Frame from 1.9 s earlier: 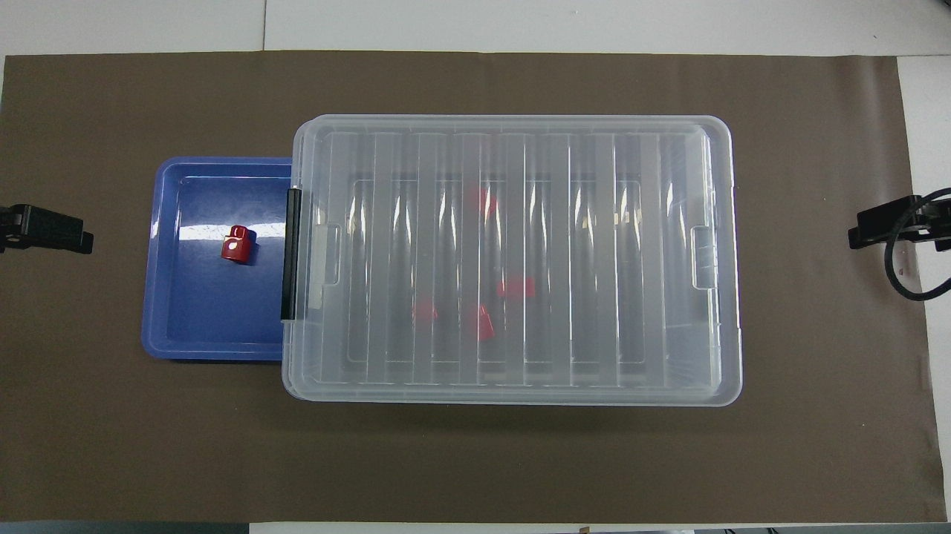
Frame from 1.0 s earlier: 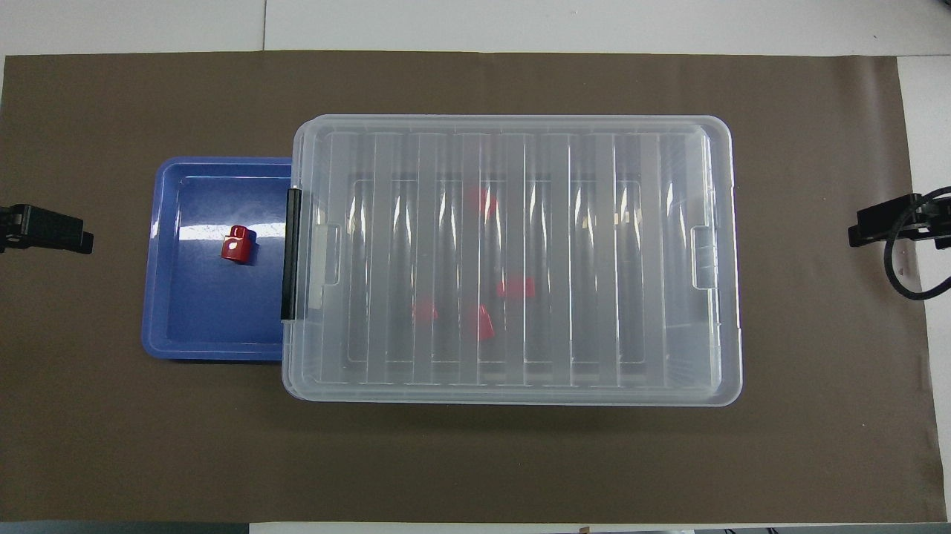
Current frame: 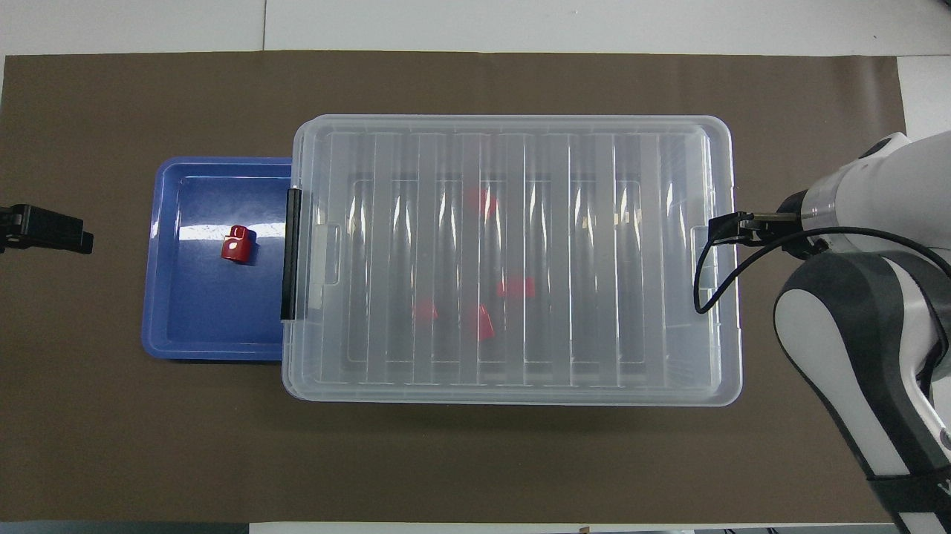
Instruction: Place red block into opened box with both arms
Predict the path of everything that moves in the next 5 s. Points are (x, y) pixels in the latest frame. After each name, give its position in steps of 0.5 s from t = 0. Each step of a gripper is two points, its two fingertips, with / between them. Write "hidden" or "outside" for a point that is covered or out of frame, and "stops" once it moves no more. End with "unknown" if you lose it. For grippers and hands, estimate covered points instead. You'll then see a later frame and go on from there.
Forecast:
translucent ribbed plastic lid: (514, 260) (514, 260) (524, 260) (548, 260) (573, 260) (602, 261) (650, 262) (652, 263) (664, 263) stops
robot's left gripper: (77, 240)/outside (77, 240)/outside (77, 240)/outside (77, 240)/outside (77, 240)/outside (80, 242)/(1, 242) (154, 242)/(84, 238) (222, 242)/(164, 238) (252, 247)/(200, 241) (258, 253)/(211, 243) (245, 249)/(227, 245)
robot's right gripper: (785, 241)/(720, 236) (773, 244)/(711, 240) (785, 250)/(724, 246) (807, 246)/(746, 246) (834, 242)/(773, 245) (871, 243)/(810, 250) (912, 248)/(851, 258) (915, 248)/(854, 258) (927, 248)/(865, 260) (923, 232)/(858, 243) (940, 234)/(866, 242)

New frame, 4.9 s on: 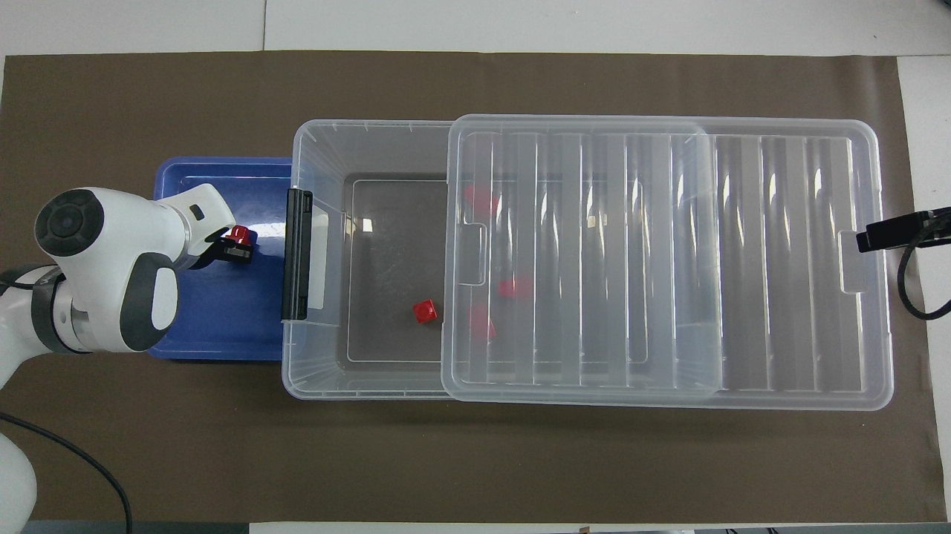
red block: (236, 245) (208, 235) (237, 239) (301, 251) hidden (392, 237) stops
robot's left gripper: (245, 249)/(227, 245) (213, 243)/(193, 240) (221, 249)/(197, 245) (339, 259)/(315, 256) (385, 250)/(365, 249) (400, 248)/(381, 247) (404, 235)/(367, 235) (401, 232)/(345, 231) (372, 253)/(308, 252) (270, 227)/(201, 232) (200, 214)/(127, 216)
robot's right gripper: (935, 231)/(862, 239) outside/(889, 268) outside/(905, 271) outside/(892, 269) outside/(884, 260) outside/(886, 253) outside/(895, 257) outside/(917, 252) outside outside (950, 255)/(949, 255)

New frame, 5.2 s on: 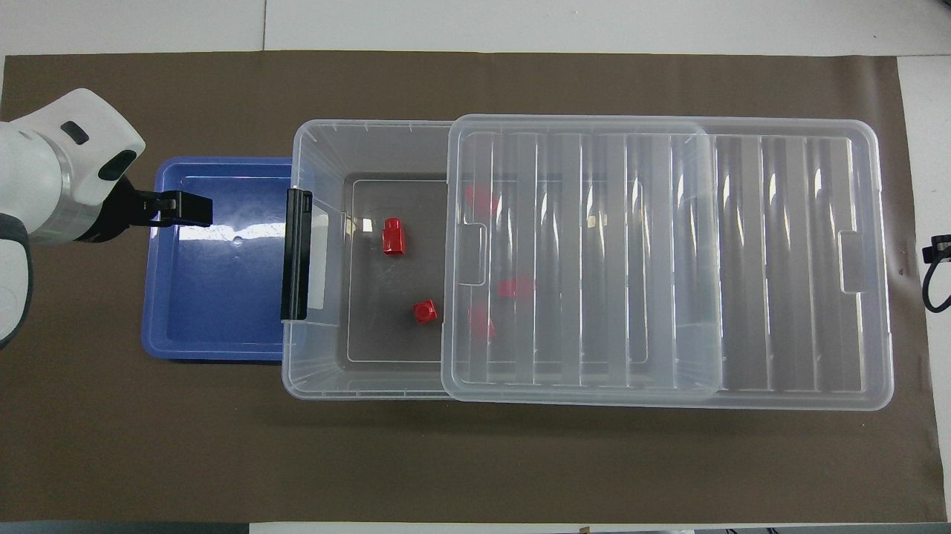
translucent ribbed plastic lid: (666, 263) (663, 261) (656, 260) (614, 258) (544, 258) (520, 258) (513, 258) stops
robot's left gripper: (197, 214)/(123, 216) (172, 216)/(97, 217) (110, 226)/(31, 226) (100, 228)/(21, 229) stops
robot's right gripper: (934, 254)/(934, 254) (880, 247)/(879, 247) (868, 245)/(867, 245) (811, 238)/(810, 238) (764, 238)/(763, 237) (740, 239)/(739, 239) (734, 240)/(733, 240) (756, 239)/(755, 239) (869, 251)/(842, 247) (937, 252)/(859, 244) (941, 246)/(863, 237)

